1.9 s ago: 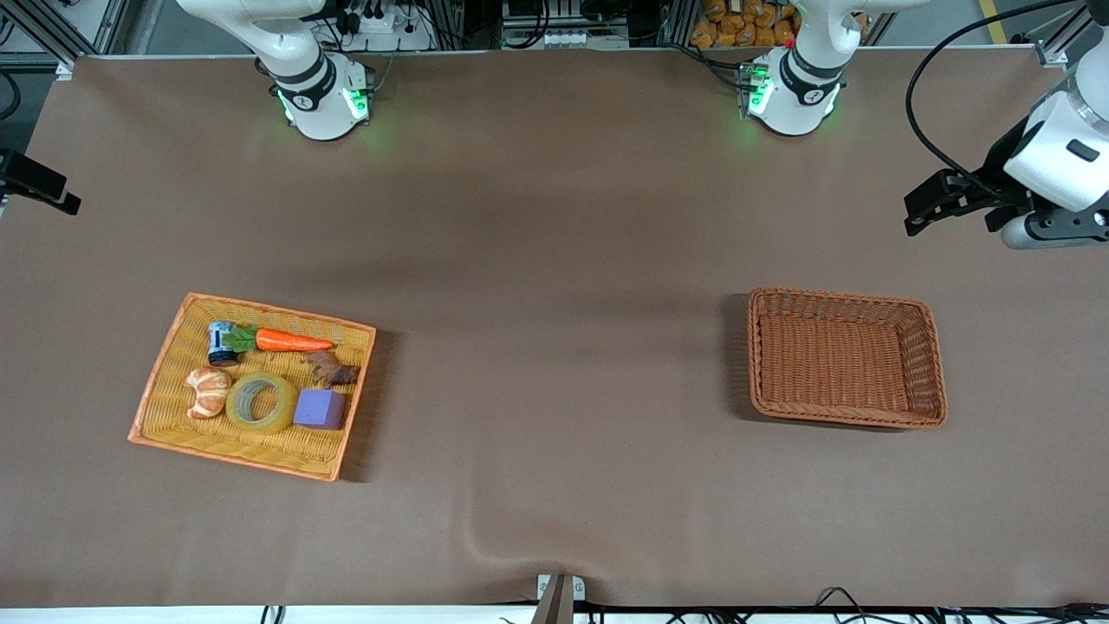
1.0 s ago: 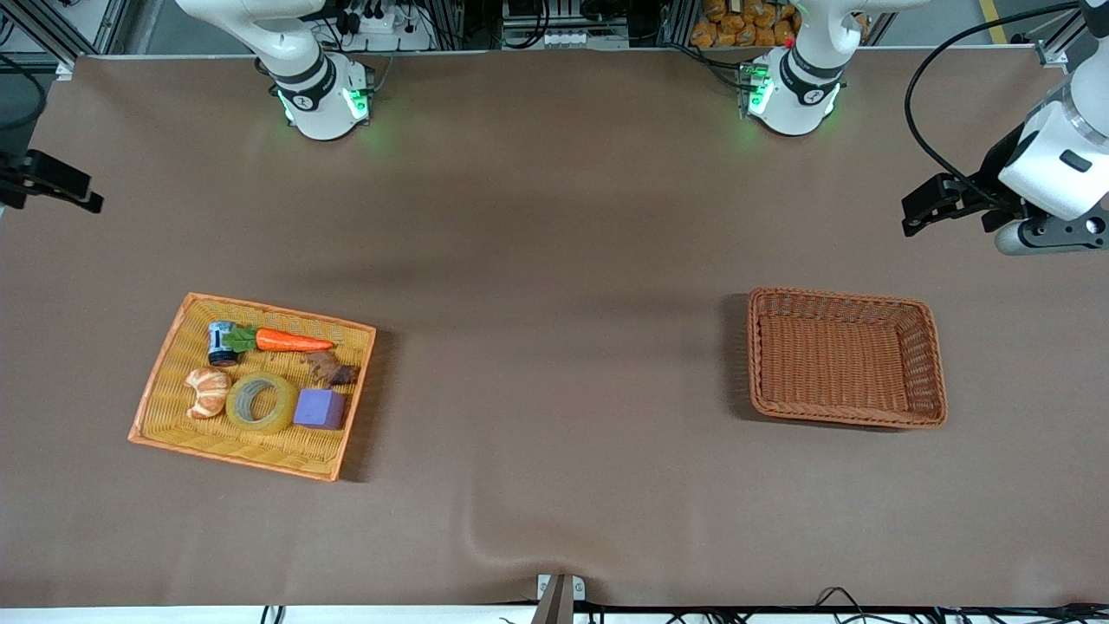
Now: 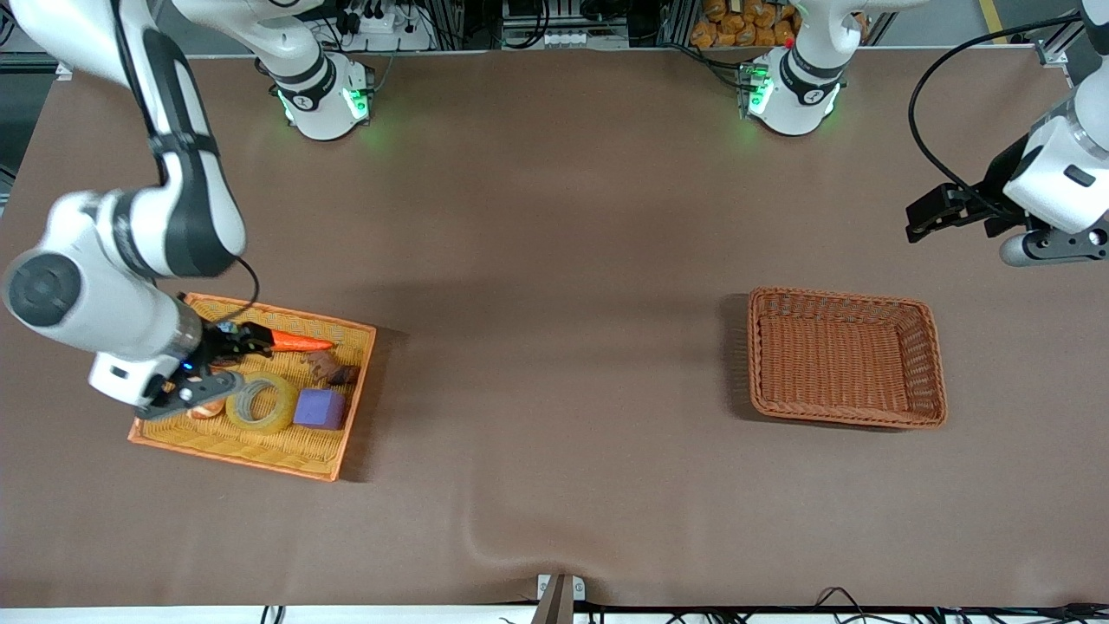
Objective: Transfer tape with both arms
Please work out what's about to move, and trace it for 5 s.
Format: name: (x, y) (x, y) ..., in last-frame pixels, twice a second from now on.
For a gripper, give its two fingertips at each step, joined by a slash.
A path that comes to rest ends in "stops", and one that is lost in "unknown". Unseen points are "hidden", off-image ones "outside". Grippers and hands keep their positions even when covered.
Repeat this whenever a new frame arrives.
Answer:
yellow tape roll: (262, 402) (262, 402) (262, 402) (289, 396) (365, 380) (442, 363) (492, 355) (529, 350) stops
robot's left gripper: (911, 237)/(983, 231) (912, 240)/(983, 234) (911, 240)/(983, 234) (911, 239)/(982, 233) (909, 239)/(979, 233) (914, 247)/(982, 240) (885, 268)/(950, 262) (860, 277)/(924, 274) (784, 303)/(846, 305) (641, 327)/(697, 325) (547, 341)/(596, 337)
robot's right gripper: (209, 371)/(264, 351) (244, 398)/(285, 370) (260, 399)/(289, 379) (277, 393)/(287, 386) (258, 369)/(269, 362) (421, 350)/(433, 346) (543, 348)/(554, 346) (541, 345)/(567, 343) (435, 330)/(492, 332) (226, 287)/(289, 293) (49, 237)/(117, 236)

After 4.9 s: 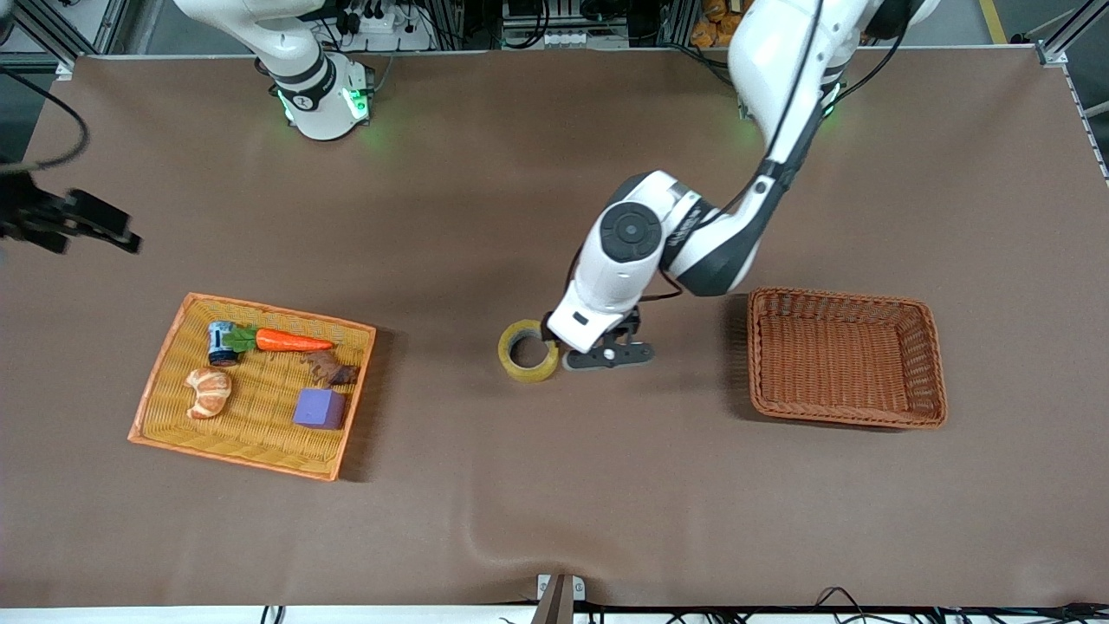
yellow tape roll: (529, 350) (528, 349) (527, 348) (534, 352) (591, 358) (727, 344) (822, 348) stops
robot's left gripper: (557, 341)/(607, 336) (528, 344)/(574, 340) (530, 341)/(565, 340) (540, 345)/(551, 346) (609, 360)/(622, 359) (756, 344)/(769, 345) (844, 354)/(857, 355) (851, 355)/(862, 356) (846, 362)/(881, 365) (902, 344)/(965, 349) (949, 283)/(1024, 287)
robot's right gripper: (69, 247)/(136, 246) (13, 225)/(79, 228) (10, 222)/(81, 227) (27, 224)/(98, 226) (37, 226)/(107, 226) stops

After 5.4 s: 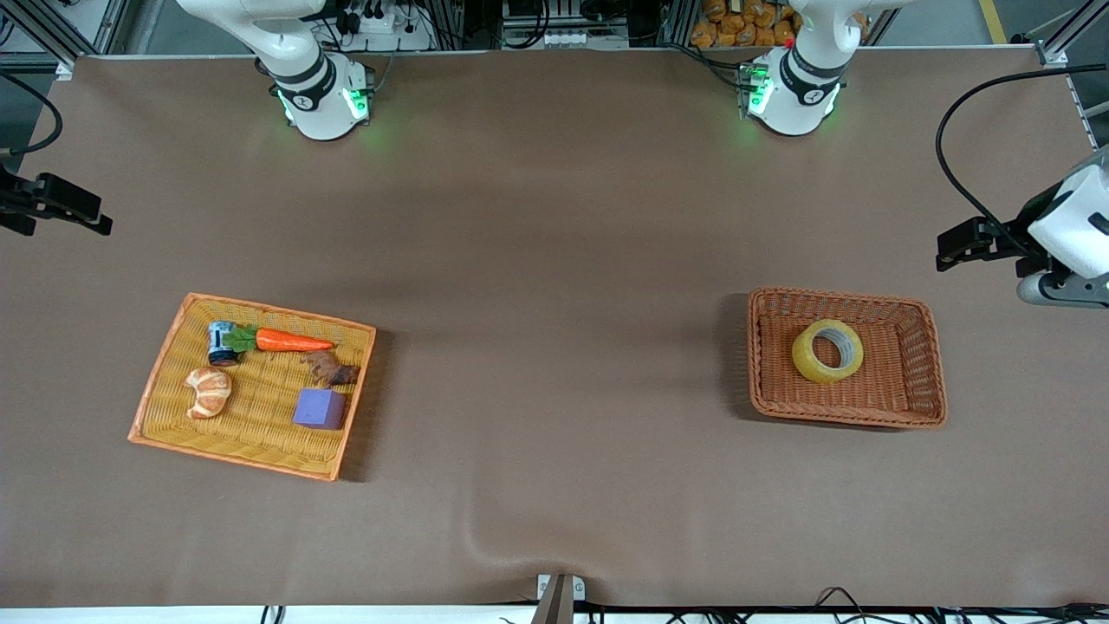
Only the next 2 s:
robot's left gripper: (940, 265)/(1014, 270) (931, 240)/(1005, 246) (936, 232)/(1012, 237) (946, 222)/(1023, 226) (948, 220)/(1025, 224)

